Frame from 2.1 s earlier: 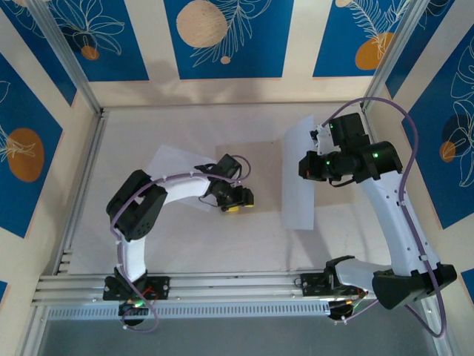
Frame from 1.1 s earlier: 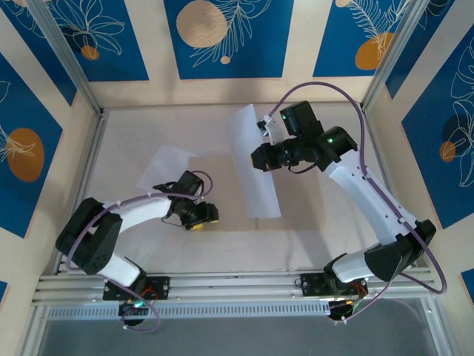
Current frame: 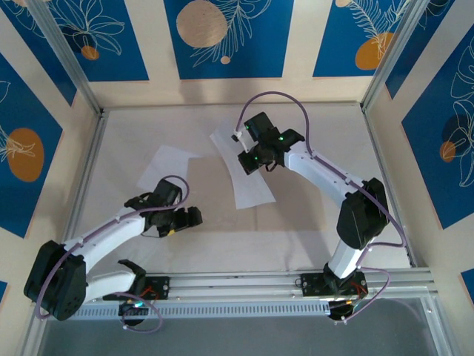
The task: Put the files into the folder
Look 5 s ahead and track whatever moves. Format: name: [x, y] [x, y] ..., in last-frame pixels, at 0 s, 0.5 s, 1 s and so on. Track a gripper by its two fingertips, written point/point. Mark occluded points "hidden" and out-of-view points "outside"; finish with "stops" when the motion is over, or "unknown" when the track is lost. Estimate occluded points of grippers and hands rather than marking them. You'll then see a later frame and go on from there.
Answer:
white paper sheet: [241, 163] [237, 164] [237, 158] [240, 166] [242, 171] [242, 172] [241, 173] [238, 174] [234, 177] [230, 178] [227, 179]
robot's right gripper: [244, 162]/[244, 161] [244, 162]/[244, 161] [246, 157]/[246, 157] [249, 166]/[249, 165] [250, 171]/[250, 171] [250, 173]/[251, 173] [250, 173]/[250, 172] [245, 173]/[246, 172] [241, 175]/[242, 175] [239, 173]/[239, 173] [235, 174]/[236, 174]

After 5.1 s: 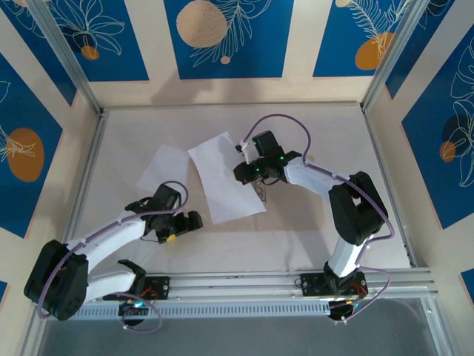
robot's left gripper: [175, 235]/[198, 226] [174, 236]/[198, 227] [174, 237]/[197, 228] [174, 237]/[197, 228] [174, 238]/[197, 228] [174, 238]/[197, 228] [173, 239]/[197, 230] [173, 240]/[196, 231] [172, 240]/[195, 231] [176, 222]/[198, 217] [175, 215]/[196, 211]
robot's right gripper: [235, 174]/[235, 174] [237, 176]/[237, 175] [236, 172]/[236, 172] [235, 173]/[235, 173] [236, 175]/[236, 175] [236, 177]/[236, 177] [232, 178]/[233, 178] [233, 179]/[233, 179] [230, 173]/[235, 173] [228, 158]/[232, 158] [231, 162]/[232, 162]

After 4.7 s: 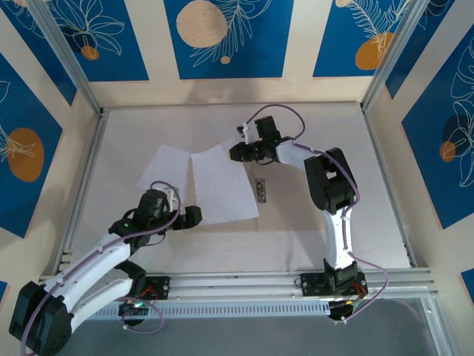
robot's right gripper: [228, 156]/[230, 156] [233, 165]/[233, 165] [236, 158]/[237, 158] [239, 163]/[239, 163] [236, 163]/[236, 163] [235, 163]/[235, 163] [240, 160]/[240, 160] [231, 165]/[232, 165] [227, 168]/[228, 168] [230, 167]/[230, 167] [231, 163]/[231, 163]

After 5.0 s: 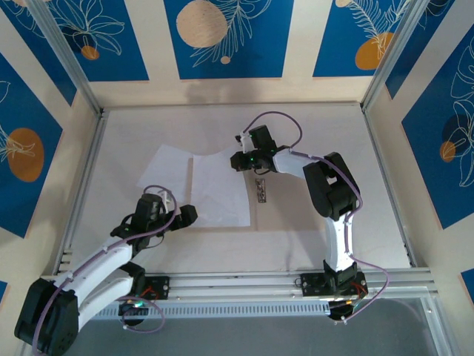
robot's left gripper: [174, 218]/[194, 212] [174, 218]/[194, 212] [174, 219]/[194, 212] [175, 220]/[194, 213] [174, 219]/[194, 212] [182, 198]/[203, 194] [209, 182]/[230, 185] [218, 185]/[237, 194] [216, 190]/[234, 199] [210, 188]/[229, 197] [214, 191]/[231, 200]
robot's right gripper: [231, 163]/[231, 163] [228, 166]/[229, 166] [231, 168]/[231, 167] [229, 171]/[229, 171] [227, 167]/[236, 166] [260, 172]/[271, 176] [264, 187]/[275, 194] [269, 192]/[279, 200] stops

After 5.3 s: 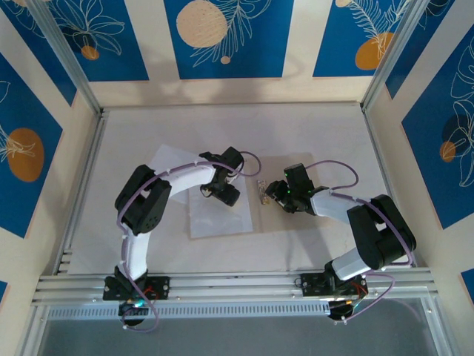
robot's left gripper: [212, 190]/[229, 201] [216, 191]/[232, 204] [227, 199]/[243, 214] [229, 201]/[243, 216] [228, 200]/[243, 217] [219, 189]/[239, 202] [209, 185]/[233, 191] [211, 188]/[234, 194] [212, 188]/[235, 195] [208, 188]/[230, 196] [210, 184]/[233, 193]

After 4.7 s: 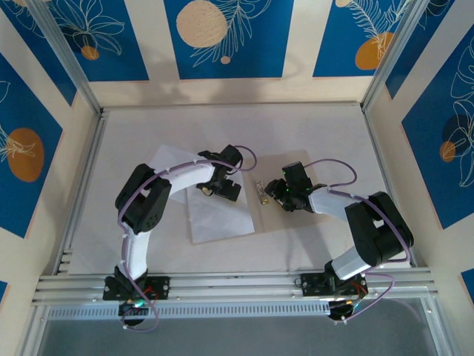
white paper sheet: [218, 200] [218, 200] [217, 200] [217, 198] [215, 194] [214, 192] stops
robot's left gripper: [208, 188]/[231, 196] [210, 178]/[234, 187] [208, 211]/[230, 216] [200, 215]/[221, 217] [200, 202]/[220, 204] [215, 194]/[234, 200] [231, 199]/[244, 205] [230, 203]/[242, 208] [227, 203]/[239, 208] [236, 200]/[248, 206] [247, 198]/[254, 201]

